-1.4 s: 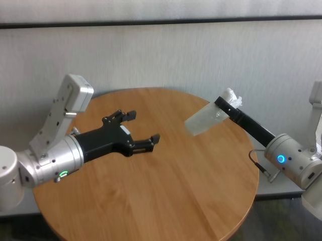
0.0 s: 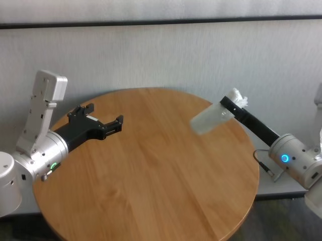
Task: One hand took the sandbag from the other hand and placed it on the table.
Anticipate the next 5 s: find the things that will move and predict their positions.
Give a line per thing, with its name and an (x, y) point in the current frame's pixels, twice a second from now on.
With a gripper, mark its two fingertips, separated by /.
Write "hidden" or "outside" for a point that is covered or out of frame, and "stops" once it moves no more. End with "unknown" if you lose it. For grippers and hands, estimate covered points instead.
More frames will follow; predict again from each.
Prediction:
white sandbag: (219, 113) (230, 115) (241, 120) (252, 126) (245, 136) (241, 139) (236, 143) (234, 146) (234, 149) (234, 148) (234, 145)
robot's right gripper: (225, 98)/(234, 104) (235, 100)/(244, 106) (247, 105)/(256, 111) (254, 111)/(264, 118) (247, 122)/(257, 128) (238, 129)/(248, 134) (234, 128)/(245, 133) (233, 128)/(248, 135) (232, 127)/(250, 136) (229, 122)/(248, 130) (220, 109)/(240, 115)

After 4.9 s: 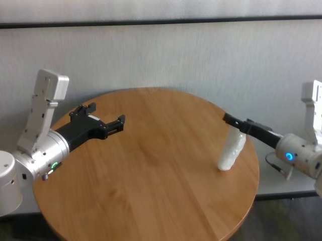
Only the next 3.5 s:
robot's right gripper: (222, 112)/(242, 118) (210, 99)/(229, 103) (199, 88)/(219, 88) (188, 85)/(209, 80) (173, 89)/(194, 81) (155, 93)/(177, 83) (140, 96)/(162, 85) (132, 98)/(153, 87)

